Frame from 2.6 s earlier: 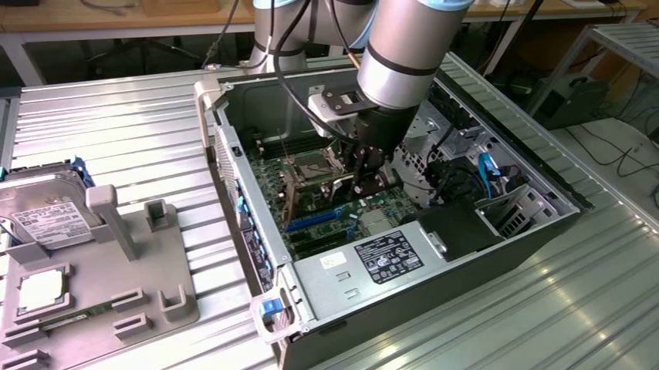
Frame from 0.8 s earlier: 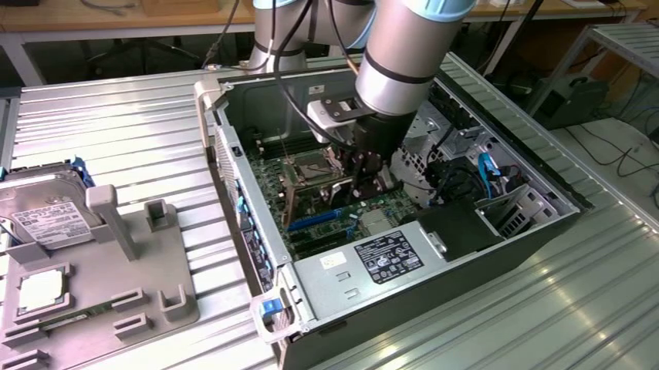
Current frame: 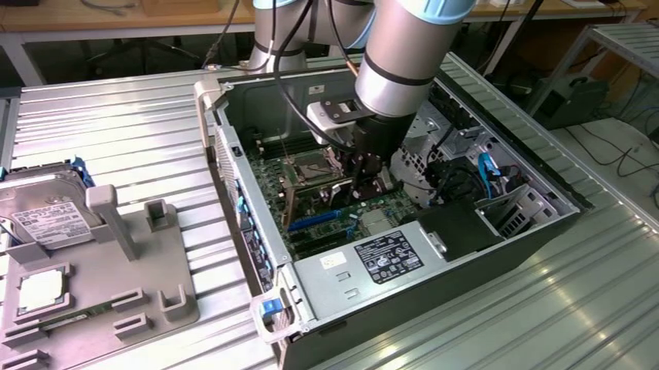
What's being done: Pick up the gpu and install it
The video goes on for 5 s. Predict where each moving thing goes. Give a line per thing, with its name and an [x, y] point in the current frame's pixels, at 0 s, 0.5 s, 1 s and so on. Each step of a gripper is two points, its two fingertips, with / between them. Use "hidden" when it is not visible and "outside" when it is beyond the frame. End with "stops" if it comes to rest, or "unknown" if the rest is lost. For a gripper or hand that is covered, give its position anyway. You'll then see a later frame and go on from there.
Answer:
graphics card with metal bracket: [333, 195] [333, 195] [331, 196] [328, 197] [324, 198] [321, 199] [317, 200] stops
gripper: [346, 190]/[352, 199] [346, 190]/[352, 199] [346, 190]/[352, 199] [347, 190]/[352, 200] [347, 190]/[352, 200] [341, 193]/[346, 202] [333, 195]/[338, 204] [327, 200]/[331, 210] stops

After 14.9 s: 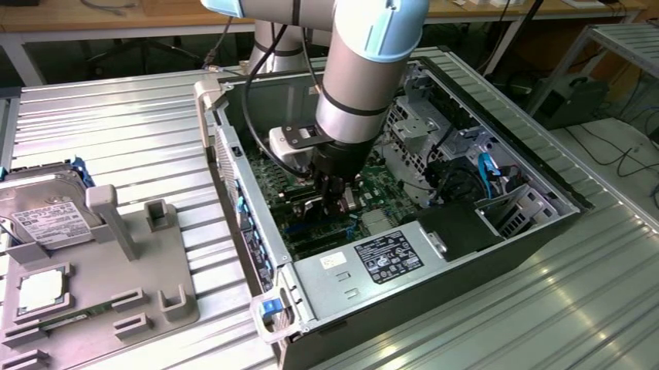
gripper: [318, 207]/[323, 216] [318, 207]/[323, 216] [318, 208]/[323, 217] [318, 210]/[322, 219] [318, 210]/[322, 219] [318, 210]/[322, 219] [317, 209]/[322, 220] [317, 206]/[323, 220] [318, 200]/[325, 214] [320, 191]/[327, 205] [322, 184]/[329, 198]

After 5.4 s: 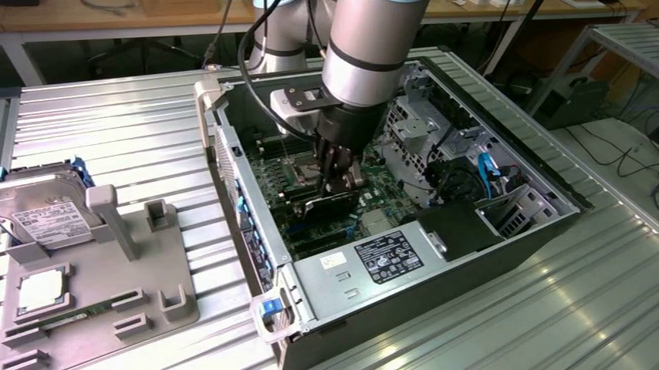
gripper: [324, 188]/[327, 194] [325, 191]/[326, 191] [325, 191]/[326, 191] [325, 191]/[325, 191] [313, 194]/[313, 195] [303, 197]/[303, 197] [295, 199]/[295, 200] [293, 200]/[293, 201] stops

